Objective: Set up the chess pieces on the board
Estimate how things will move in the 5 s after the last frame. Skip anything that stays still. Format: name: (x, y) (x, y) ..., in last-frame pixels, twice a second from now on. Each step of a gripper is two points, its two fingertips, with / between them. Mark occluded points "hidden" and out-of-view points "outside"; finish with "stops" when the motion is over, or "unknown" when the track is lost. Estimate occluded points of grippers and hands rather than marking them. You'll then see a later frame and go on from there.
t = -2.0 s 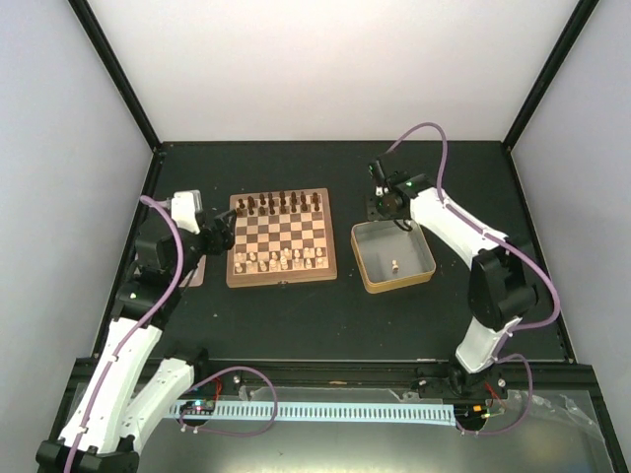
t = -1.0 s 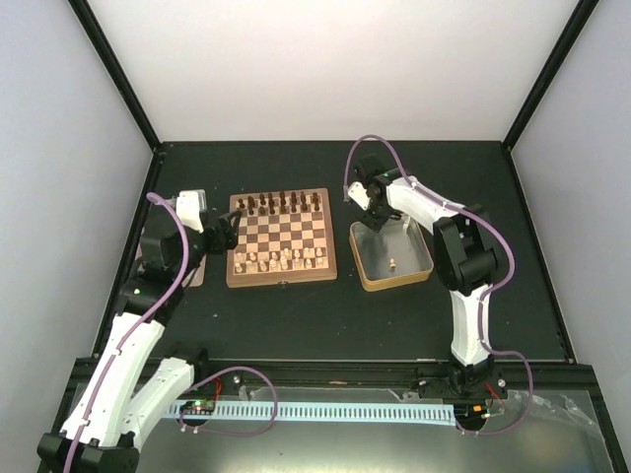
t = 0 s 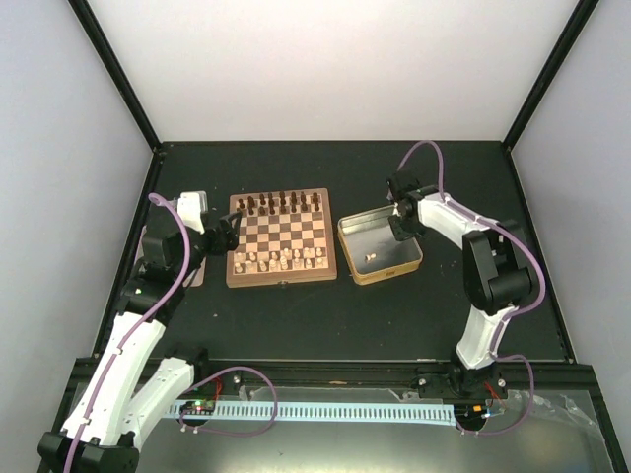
white chess pawn: (370, 257) (372, 260) (374, 261) hidden hidden hidden hidden (352, 245) (346, 285) (343, 292) hidden
robot's left gripper: (208, 215)/(239, 215) (208, 215)/(239, 215) (214, 215)/(244, 216) (215, 216)/(245, 216) (214, 215)/(244, 216) (214, 215)/(244, 216) (246, 219)/(268, 221) (305, 216)/(316, 209) (319, 222)/(332, 216) (293, 228)/(310, 225) (279, 230)/(297, 229)
robot's right gripper: (409, 231)/(411, 230) (404, 225)/(421, 226) (365, 245)/(389, 242) (369, 272)/(386, 269) (370, 254)/(375, 254) (365, 236)/(369, 236) (357, 231)/(362, 230) (347, 237)/(352, 234) (350, 233)/(355, 229) (347, 256)/(359, 252) (329, 302)/(343, 294)

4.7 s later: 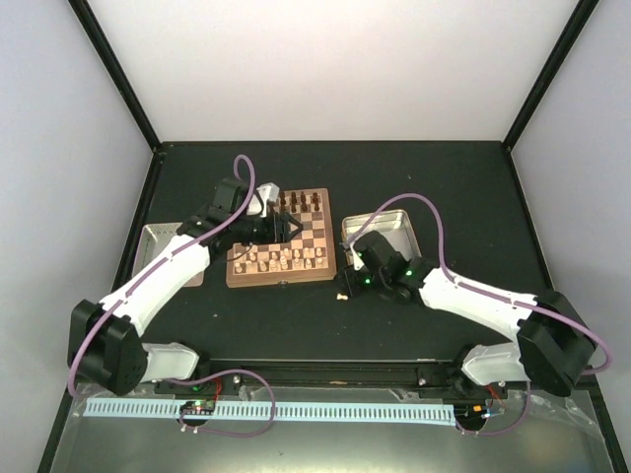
white chess pawn: (342, 297) hidden hidden hidden hidden hidden (319, 262) (316, 265) (309, 272) stops
robot's left gripper: (284, 230)/(302, 228) (276, 231)/(295, 230) (274, 232)/(293, 231) (273, 236)/(292, 234) (272, 235)/(292, 234) (272, 237)/(292, 235) (286, 242)/(301, 245) (301, 259)/(306, 263) (310, 265)/(311, 265) (309, 268)/(311, 268) (307, 275)/(310, 275)
robot's right gripper: (335, 280)/(347, 275) (331, 298)/(346, 289) (340, 308)/(357, 299) (348, 318)/(363, 313) (351, 316)/(360, 313) (353, 312)/(358, 310) (331, 280)/(334, 278) (313, 271)/(315, 267) (309, 278)/(311, 273) stops

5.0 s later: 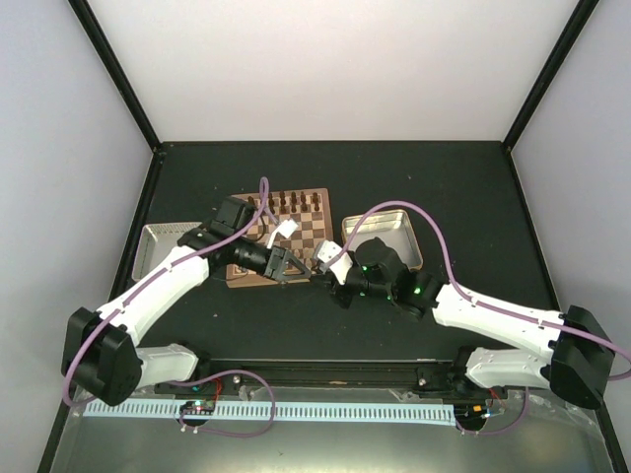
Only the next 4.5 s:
white chess pawn: (312, 273) (305, 272) (302, 271) hidden hidden hidden hidden (261, 255) stops
robot's left gripper: (307, 275)/(310, 275) (308, 274)/(309, 274) (281, 261)/(284, 261) (267, 234)/(270, 234) (261, 248)/(264, 248) (261, 253)/(264, 254) (258, 253)/(269, 254) (246, 223)/(265, 224) (193, 232)/(231, 239) (172, 246)/(212, 252)
robot's right gripper: (309, 277)/(312, 273) (308, 280)/(310, 275) (315, 281)/(331, 260) (323, 275)/(342, 257) (323, 278)/(341, 260) (322, 278)/(340, 260) (321, 278)/(339, 260) (336, 257)/(361, 248) (385, 242)/(425, 239) (439, 248)/(478, 249)

